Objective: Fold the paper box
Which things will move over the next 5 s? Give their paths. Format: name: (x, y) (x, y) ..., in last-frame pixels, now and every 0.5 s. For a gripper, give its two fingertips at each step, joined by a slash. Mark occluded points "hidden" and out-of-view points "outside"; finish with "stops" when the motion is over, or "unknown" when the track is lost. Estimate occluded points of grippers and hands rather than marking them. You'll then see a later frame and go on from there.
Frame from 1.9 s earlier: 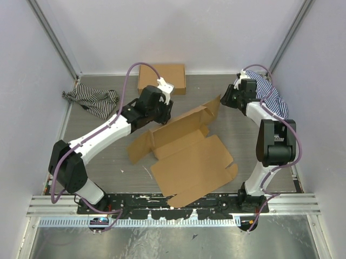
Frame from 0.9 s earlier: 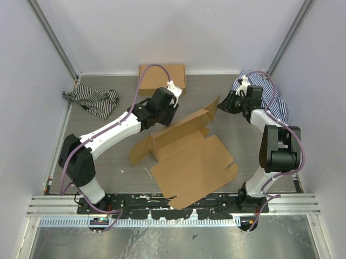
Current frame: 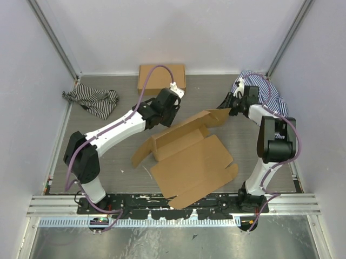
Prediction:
unfolded brown cardboard box blank: (187, 156) (186, 155) (187, 155) (186, 154) (185, 153) (185, 153) (186, 154) (185, 153) (182, 150) (181, 148) (180, 148)
robot's left gripper: (165, 117)/(170, 120) (163, 115)/(169, 117) (165, 117)/(170, 119) (165, 112)/(170, 114) (163, 112)/(169, 115) (164, 113)/(170, 116) (165, 115)/(170, 117) (163, 114)/(169, 116) (164, 114)/(170, 117) (143, 101)/(154, 102) (135, 112)/(144, 111)
robot's right gripper: (216, 110)/(219, 111) (221, 111)/(224, 111) (223, 114)/(226, 115) (221, 111)/(224, 112) (221, 110)/(224, 111) (224, 115)/(227, 116) (224, 114)/(227, 115) (224, 115)/(227, 116) (224, 115)/(227, 116) (218, 110)/(224, 112) (215, 108)/(222, 110)

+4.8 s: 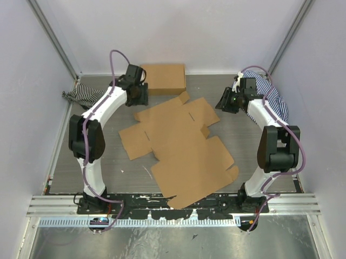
unfolded brown cardboard box blank: (180, 148) (180, 148) (180, 148) (176, 150) (170, 152) (164, 154) (166, 148) (164, 153) (163, 155) stops
robot's left gripper: (137, 104)/(146, 104) (126, 114)/(136, 113) (133, 114)/(138, 113) (137, 110)/(137, 110) (137, 101)/(137, 101) (128, 107)/(128, 107) (126, 103)/(128, 103) (125, 95)/(136, 97) (143, 105)/(151, 111) (141, 103)/(150, 110) (138, 97)/(145, 100)
robot's right gripper: (216, 108)/(222, 110) (213, 109)/(219, 111) (211, 109)/(217, 111) (203, 102)/(210, 103) (196, 96)/(203, 96) (185, 106)/(188, 105) (185, 96)/(186, 96) (185, 105)/(186, 104) (181, 105)/(182, 105) (181, 106)/(181, 106) (181, 109)/(182, 109)

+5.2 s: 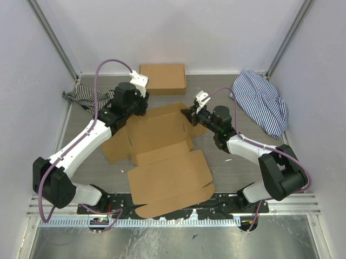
unfolded brown cardboard box blank: (162, 158) (165, 166) (168, 174) (168, 176) (169, 171) (172, 164) (175, 166) (178, 167) (179, 168) (185, 170) (189, 170)
robot's left gripper: (140, 102)/(147, 105) (144, 108)/(150, 110) (149, 119)/(154, 121) (151, 120)/(156, 122) (149, 118)/(154, 120) (138, 90)/(145, 93) (152, 107)/(157, 109) (161, 116)/(166, 118) (164, 119)/(169, 121) (164, 122)/(169, 125) (165, 125)/(170, 127)
robot's right gripper: (181, 110)/(182, 109) (182, 113)/(183, 112) (182, 116)/(183, 114) (183, 118)/(183, 118) (185, 115)/(186, 115) (189, 106)/(189, 106) (193, 113)/(193, 113) (195, 116)/(196, 116) (193, 122)/(198, 119) (195, 116)/(203, 113) (194, 125)/(206, 121)

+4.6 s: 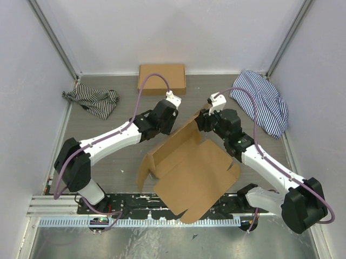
unfolded brown cardboard box blank: (190, 170) (189, 170) (189, 170) (189, 169) (189, 169) (189, 170) (189, 170) (188, 172) (187, 175) (186, 178) (185, 179)
robot's right gripper: (196, 118)/(204, 115) (195, 127)/(207, 123) (207, 117)/(220, 115) (224, 102)/(230, 104) (211, 106)/(216, 107) (210, 110)/(214, 111) (210, 102)/(215, 103) (206, 113)/(210, 114) (207, 117)/(212, 117) (200, 127)/(205, 126) (199, 129)/(206, 128)

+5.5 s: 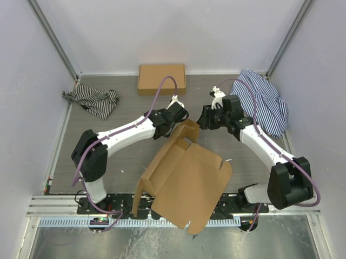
unfolded brown cardboard box blank: (185, 179) (183, 178) (182, 178) (181, 177) (179, 176) (178, 176) (180, 179) (182, 180) (182, 181) (182, 182) (185, 183)
robot's left gripper: (160, 129)/(163, 130) (154, 129)/(157, 131) (152, 131)/(155, 132) (147, 130)/(150, 132) (147, 130)/(150, 132) (145, 132)/(148, 133) (146, 132)/(149, 133) (149, 134)/(152, 135) (146, 132)/(150, 134) (149, 134)/(153, 136) (148, 135)/(152, 138)
robot's right gripper: (196, 124)/(203, 123) (193, 123)/(199, 122) (192, 120)/(198, 119) (190, 120)/(196, 118) (189, 121)/(195, 119) (189, 122)/(195, 120) (188, 125)/(193, 123) (188, 135)/(193, 133) (186, 135)/(192, 132) (186, 136)/(192, 134) (185, 138)/(191, 135)

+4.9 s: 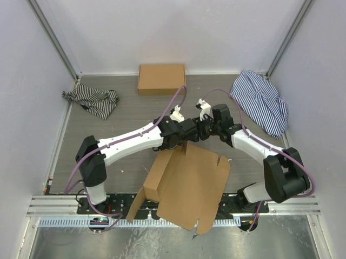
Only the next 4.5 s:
robot's left gripper: (148, 136)/(152, 139) (151, 135)/(154, 137) (152, 140)/(155, 142) (153, 142)/(157, 144) (155, 142)/(159, 145) (157, 144)/(162, 147) (158, 148)/(162, 150) stops
robot's right gripper: (185, 138)/(191, 135) (185, 138)/(190, 134) (185, 138)/(190, 134) (185, 138)/(190, 135) (185, 138)/(190, 135) (184, 138)/(190, 135) (183, 140)/(188, 137) (179, 141)/(184, 135) (178, 147)/(179, 136) (175, 148)/(174, 136)

